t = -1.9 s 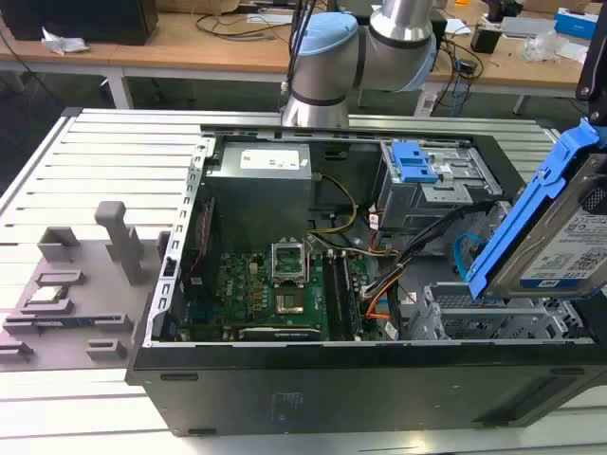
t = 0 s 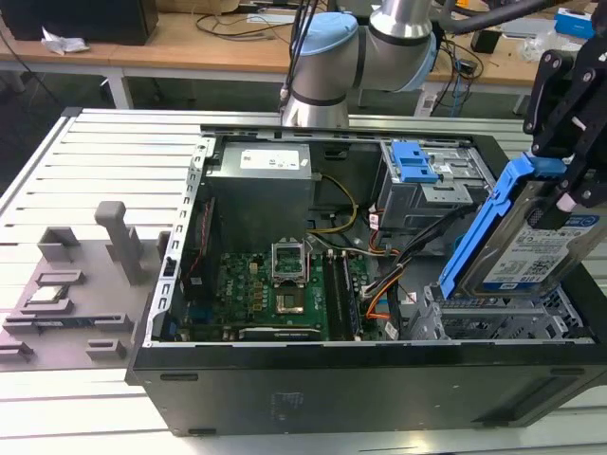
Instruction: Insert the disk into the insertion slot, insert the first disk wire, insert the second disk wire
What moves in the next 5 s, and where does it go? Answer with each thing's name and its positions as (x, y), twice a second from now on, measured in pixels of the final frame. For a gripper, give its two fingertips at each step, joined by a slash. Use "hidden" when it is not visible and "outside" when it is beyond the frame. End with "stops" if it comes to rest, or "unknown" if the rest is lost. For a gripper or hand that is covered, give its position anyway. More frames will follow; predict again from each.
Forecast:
hard disk in blue caddy: (537, 233) (532, 238) (526, 244) (521, 251) (511, 263) (498, 279) (484, 294) (477, 306) (473, 316) stops
black two-finger gripper: (544, 222)/(537, 209) (539, 229)/(531, 215) (532, 236)/(525, 222) (525, 245)/(518, 231) (519, 253)/(509, 238) (516, 261)/(500, 242) (512, 269)/(491, 246) (506, 267)/(490, 249) (499, 258)/(495, 251) (499, 258)/(495, 251) (504, 259)/(500, 252)

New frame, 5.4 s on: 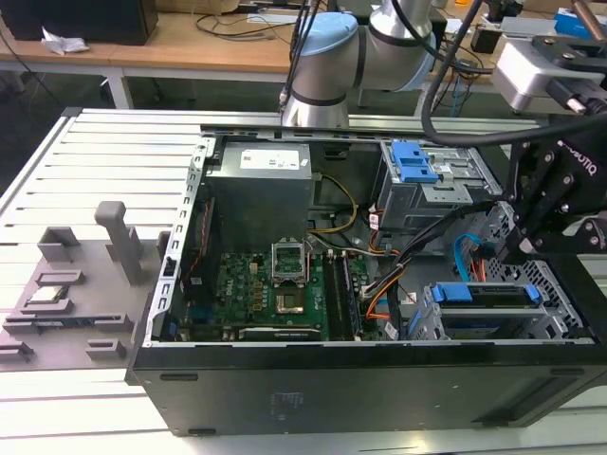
black two-finger gripper: (510, 260)/(506, 253) (518, 260)/(514, 253) (520, 256)/(516, 250) (512, 247)/(508, 241) (510, 244)/(505, 236) (513, 248)/(503, 234) (509, 252)/(498, 235) (505, 255)/(494, 237) (501, 259)/(490, 242) (498, 256)/(493, 247) (498, 258)/(496, 252)

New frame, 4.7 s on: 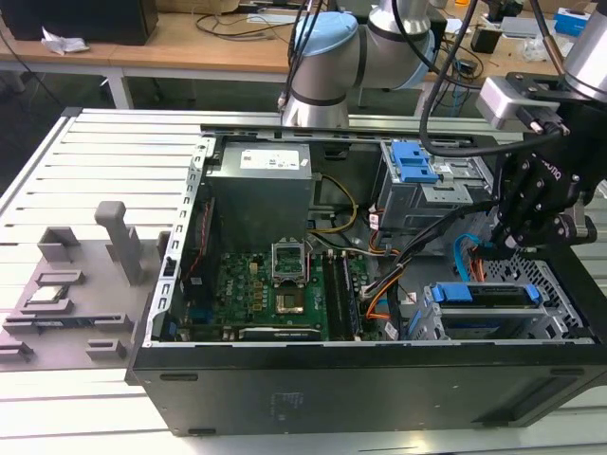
red and orange power cable with black plug: (484, 262) (484, 263) (485, 264) (488, 267) (490, 269) (492, 271) stops
black two-finger gripper: (497, 255)/(494, 249) (499, 260)/(497, 254) (502, 265)/(499, 259) (504, 271)/(501, 266) (506, 277)/(504, 272) (509, 284)/(506, 278) (510, 288)/(507, 283) (509, 290)/(506, 285) (510, 290)/(506, 283) (514, 289)/(509, 278) (519, 279)/(513, 268)

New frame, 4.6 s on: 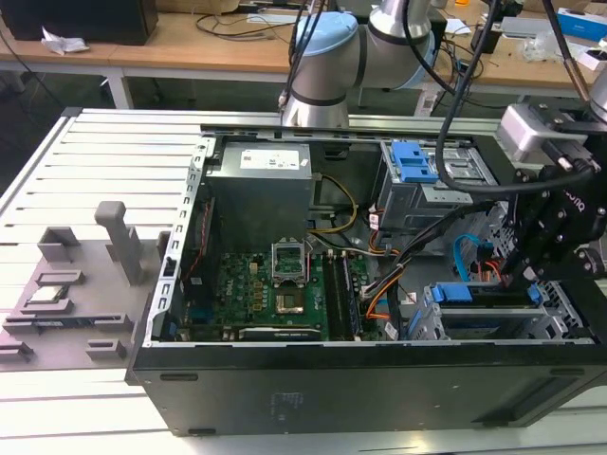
black two-finger gripper: (515, 288)/(509, 277) (519, 277)/(514, 266) (524, 265)/(518, 255) (527, 256)/(521, 246) (526, 255)/(518, 242) (524, 255)/(515, 239) (523, 254)/(512, 235) (521, 253)/(509, 232) (505, 256)/(493, 234) (485, 259)/(474, 236) (479, 257)/(472, 242)

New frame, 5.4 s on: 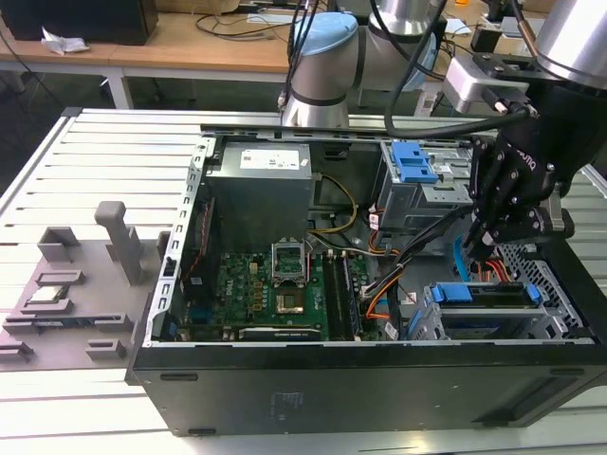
blue SATA data cable: (465, 253) (467, 255) (468, 257) (470, 259) (472, 261) stops
black two-finger gripper: (477, 254)/(473, 247) (479, 261)/(476, 255) (482, 269)/(478, 262) (484, 276)/(480, 270) (486, 284)/(482, 277) (486, 287)/(482, 280) (485, 289)/(482, 282) (485, 291)/(481, 284) (489, 290)/(483, 277) (499, 273)/(491, 260) (507, 252)/(502, 242)

